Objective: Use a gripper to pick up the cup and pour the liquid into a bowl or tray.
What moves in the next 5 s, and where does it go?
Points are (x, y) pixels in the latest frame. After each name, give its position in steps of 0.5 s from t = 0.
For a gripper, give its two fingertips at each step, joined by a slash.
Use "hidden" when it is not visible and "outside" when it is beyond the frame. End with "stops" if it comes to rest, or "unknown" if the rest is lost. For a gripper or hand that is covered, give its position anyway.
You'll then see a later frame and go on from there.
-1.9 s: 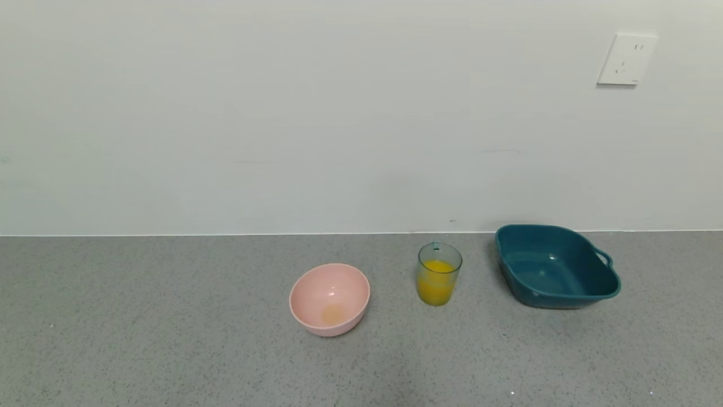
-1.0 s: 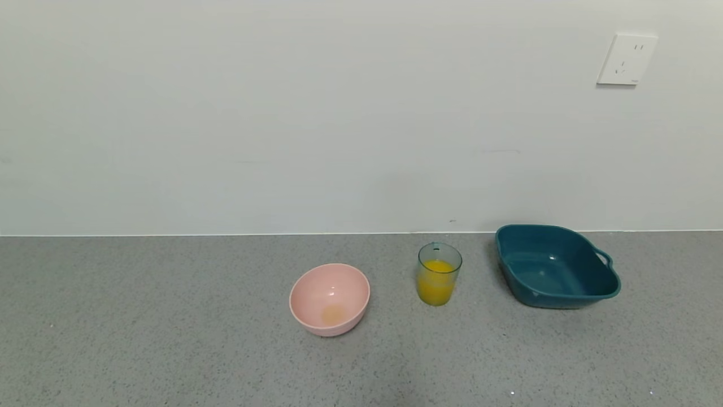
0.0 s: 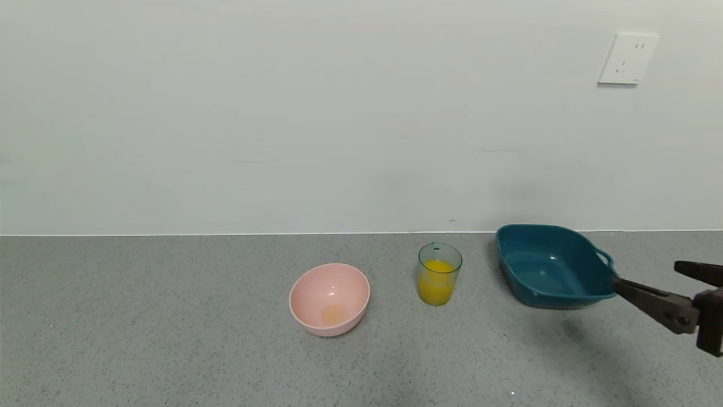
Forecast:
robot's right gripper: (616, 284)/(676, 267) (531, 295)/(586, 281) (475, 306)/(526, 294) (447, 310)/(494, 299) (433, 311)/(479, 301) (423, 297)/(467, 288) (418, 278)/(461, 272) (416, 275)/(458, 269) (414, 272)/(457, 266) (415, 274)/(456, 268) (413, 276)/(454, 271)

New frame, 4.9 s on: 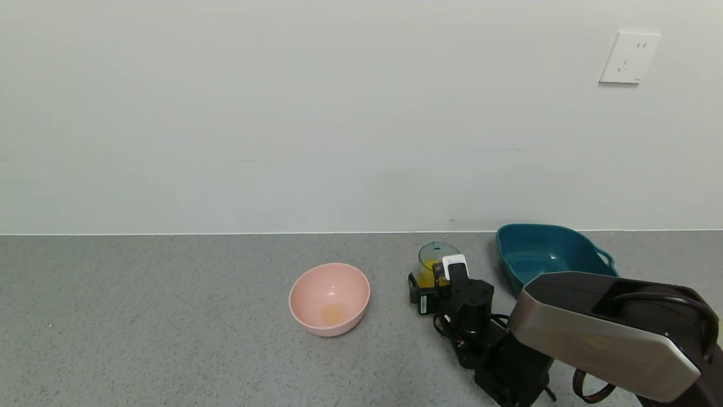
translucent blue-green cup: (438, 274) (438, 274) (437, 273) (436, 271) (435, 266) (432, 255) (428, 245) (424, 237) (420, 238) (415, 243) (409, 248)
robot's right gripper: (413, 276)/(455, 271) (413, 274)/(454, 269) (416, 273)/(449, 269) (416, 273)/(449, 269) (417, 267)/(450, 262) (416, 247)/(451, 242) (414, 240)/(450, 233) (404, 246)/(440, 235) (400, 249)/(436, 235) (397, 255)/(431, 237) (392, 264)/(424, 241)

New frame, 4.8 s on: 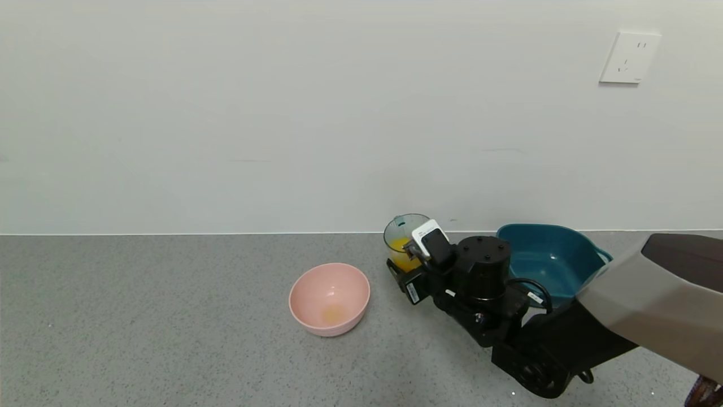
translucent blue-green cup: (410, 246) (406, 251) (403, 256) (397, 260) (391, 259) (387, 254) (387, 254) (384, 253) (383, 256) (382, 261) (382, 265)
robot's right gripper: (394, 260)/(427, 239) (391, 267)/(422, 243) (388, 274)/(418, 247) (384, 280)/(412, 252) (380, 278)/(407, 248) (380, 274)/(405, 245) (379, 273)/(404, 244) (378, 273)/(401, 243) (377, 275)/(399, 245) (377, 282)/(396, 250) (383, 286)/(398, 252)

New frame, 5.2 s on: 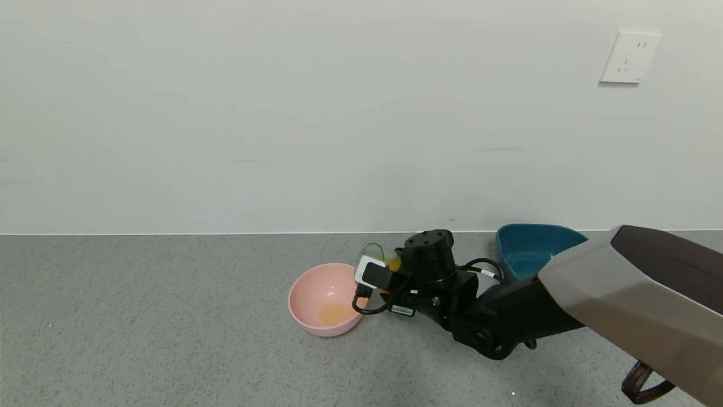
translucent blue-green cup: (383, 267) (384, 267) (383, 257) (380, 250) (378, 243) (376, 239) (372, 235) stops
robot's right gripper: (385, 286)/(398, 251) (391, 284)/(400, 248) (392, 273)/(399, 237) (390, 263)/(394, 227) (391, 255)/(391, 219) (392, 250)/(389, 213) (387, 241)/(383, 205) (388, 242)/(379, 207) stops

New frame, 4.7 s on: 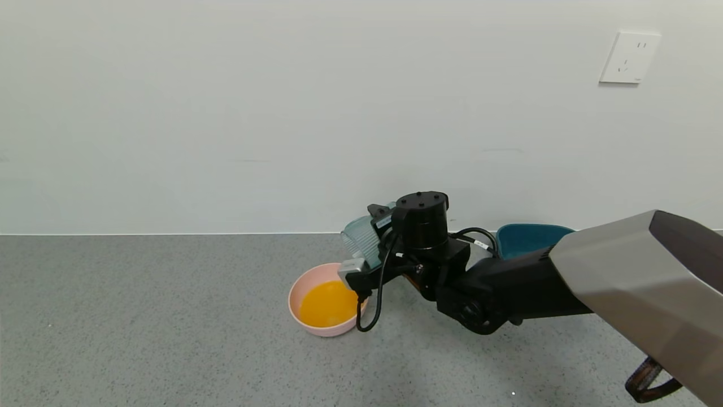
translucent blue-green cup: (369, 235) (372, 230) (374, 226) (401, 210) (417, 208) (426, 215) (434, 226) (432, 234) (427, 241) (424, 247) (424, 251)
robot's right gripper: (388, 240)/(374, 208) (389, 238)/(375, 206) (387, 239)/(385, 202) (400, 229)/(420, 195) (407, 222)/(440, 199) (408, 232)/(447, 221) (416, 239)/(454, 235) (417, 247)/(453, 244) (410, 247)/(444, 243) (408, 250)/(440, 246) (407, 256)/(439, 252)

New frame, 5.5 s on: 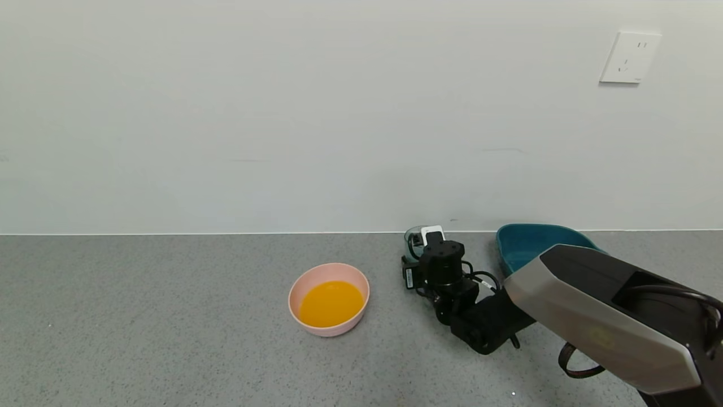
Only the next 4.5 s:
robot's right gripper: (407, 257)/(439, 253) (406, 259)/(441, 254) (405, 259)/(443, 253) (410, 272)/(450, 263) (427, 283)/(471, 268) (469, 291)/(520, 270) (534, 321)/(590, 289) (667, 370)/outside outside outside

